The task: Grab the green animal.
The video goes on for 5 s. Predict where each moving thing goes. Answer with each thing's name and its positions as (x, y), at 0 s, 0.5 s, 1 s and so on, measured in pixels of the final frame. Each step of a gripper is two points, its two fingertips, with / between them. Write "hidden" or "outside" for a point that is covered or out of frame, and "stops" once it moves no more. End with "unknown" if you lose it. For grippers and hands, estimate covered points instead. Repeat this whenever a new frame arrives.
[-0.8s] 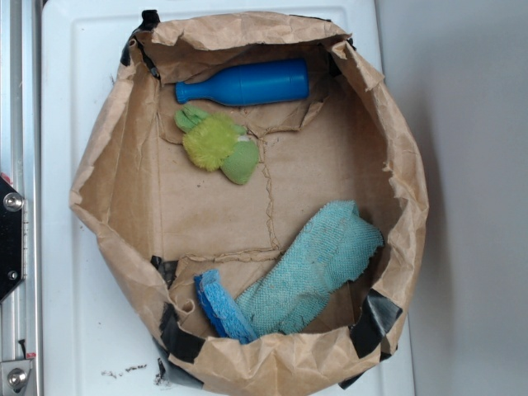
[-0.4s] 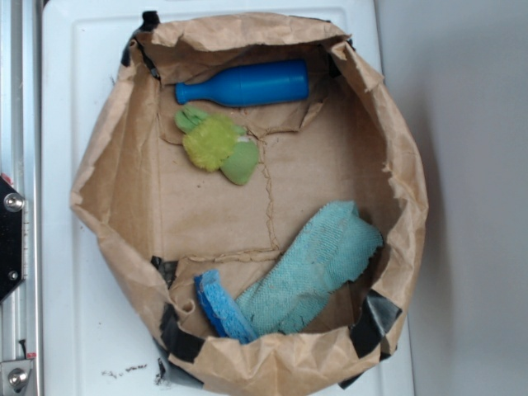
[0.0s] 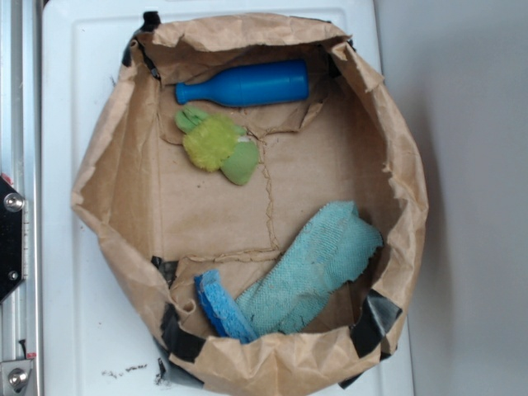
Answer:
black robot gripper: outside (87, 169)/(122, 256) (167, 162)/(214, 235) (219, 139)/(272, 200) (227, 131)/(278, 189) (231, 131)/(282, 189) (243, 144)/(284, 215) (241, 146)/(256, 230) (223, 129)/(212, 213) (212, 114)/(186, 203) (217, 125)/(190, 209)

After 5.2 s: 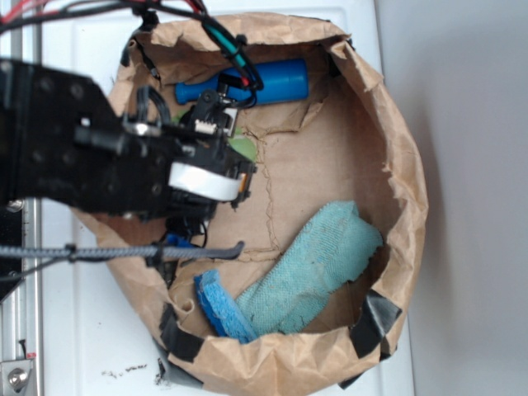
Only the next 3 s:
black robot gripper: (220, 132)/(194, 213) (233, 139)/(196, 212) (231, 141)/(196, 213) (241, 133)/(205, 209) (255, 121)/(219, 200) (259, 114)/(226, 190) (262, 107)/(233, 180)

